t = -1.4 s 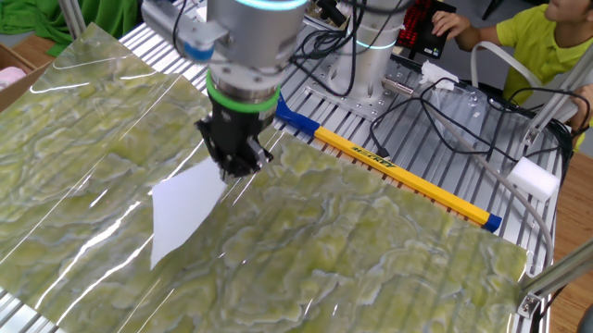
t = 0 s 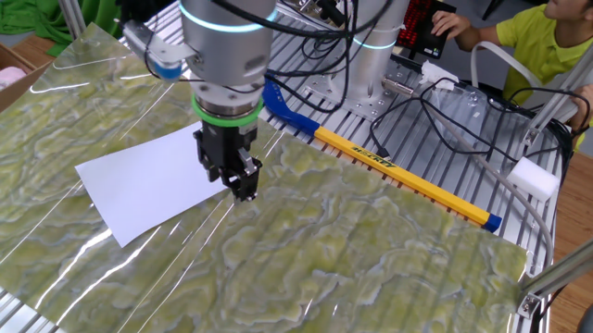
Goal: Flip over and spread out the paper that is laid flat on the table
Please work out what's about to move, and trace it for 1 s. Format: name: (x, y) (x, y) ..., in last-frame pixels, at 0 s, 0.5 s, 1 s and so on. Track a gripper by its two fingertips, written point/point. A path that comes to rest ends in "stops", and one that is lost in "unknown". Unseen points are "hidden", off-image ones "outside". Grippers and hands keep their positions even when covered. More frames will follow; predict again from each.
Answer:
gripper: (239, 203)/(216, 183) (233, 200)/(221, 191) (228, 195)/(228, 195)

